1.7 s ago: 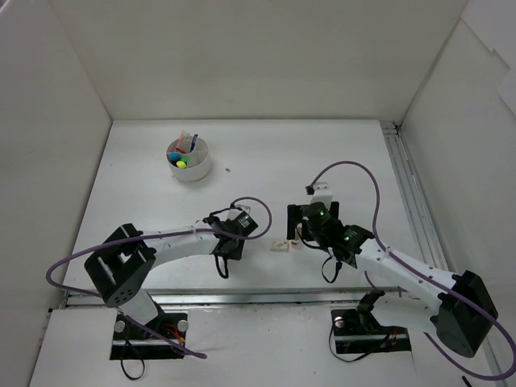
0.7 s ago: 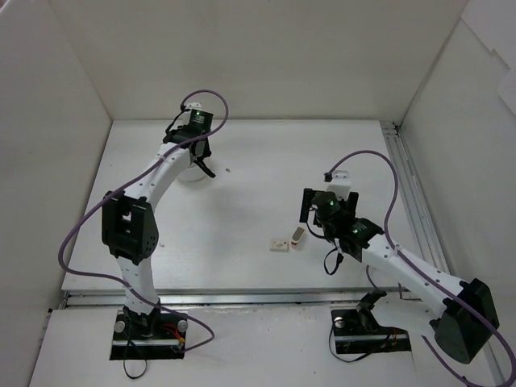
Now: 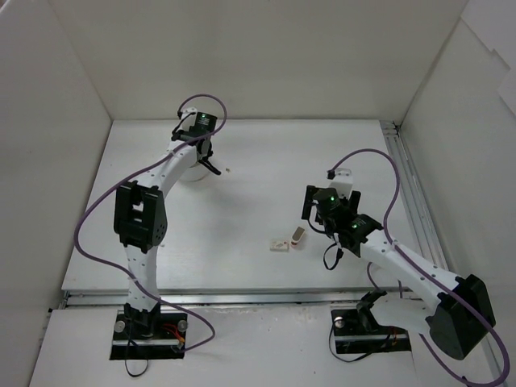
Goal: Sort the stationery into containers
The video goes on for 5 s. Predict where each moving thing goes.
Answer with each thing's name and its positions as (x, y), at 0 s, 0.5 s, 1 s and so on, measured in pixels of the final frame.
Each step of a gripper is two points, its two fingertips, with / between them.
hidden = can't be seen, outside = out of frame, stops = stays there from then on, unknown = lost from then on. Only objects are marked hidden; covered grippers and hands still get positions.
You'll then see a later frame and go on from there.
robot's left gripper: (193, 158)/(200, 155) (192, 157)/(204, 152) (208, 157)/(236, 159) (257, 211)/(270, 234) (278, 230)/(288, 253) (278, 240)/(284, 254) (275, 236)/(278, 242) (234, 157)/(240, 159) (210, 135)/(217, 137) (203, 139)/(210, 140) (198, 140)/(205, 141)
robot's right gripper: (310, 206)/(340, 210) (311, 207)/(341, 211) (308, 208)/(339, 210) (314, 214)/(345, 217) (322, 218)/(352, 222) (325, 221)/(356, 225) (326, 220)/(358, 225) (326, 215)/(357, 220) (331, 207)/(363, 213) stops

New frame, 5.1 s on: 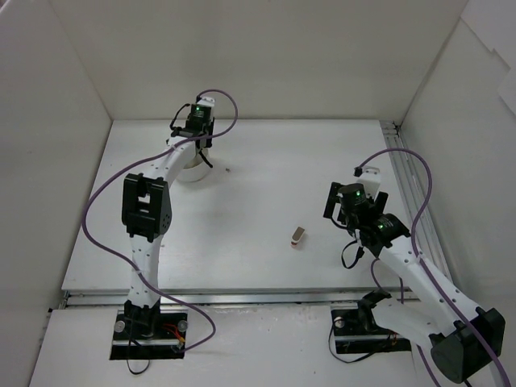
robot's left gripper: (198, 140)/(205, 141) (196, 141)/(208, 143) (210, 139)/(237, 148) (264, 199)/(285, 214) (286, 227)/(305, 245) (293, 231)/(298, 235) (255, 191)/(261, 194) (203, 135)/(209, 135) (197, 138)/(203, 136) (195, 142)/(201, 139) (189, 142)/(204, 132)
robot's right gripper: (333, 206)/(364, 213) (332, 206)/(364, 213) (333, 205)/(364, 213) (335, 216)/(365, 227) (344, 226)/(373, 239) (344, 226)/(374, 238) (336, 225)/(366, 234) (322, 206)/(351, 213) (324, 202)/(353, 209) (328, 202)/(358, 208) (330, 201)/(360, 208)

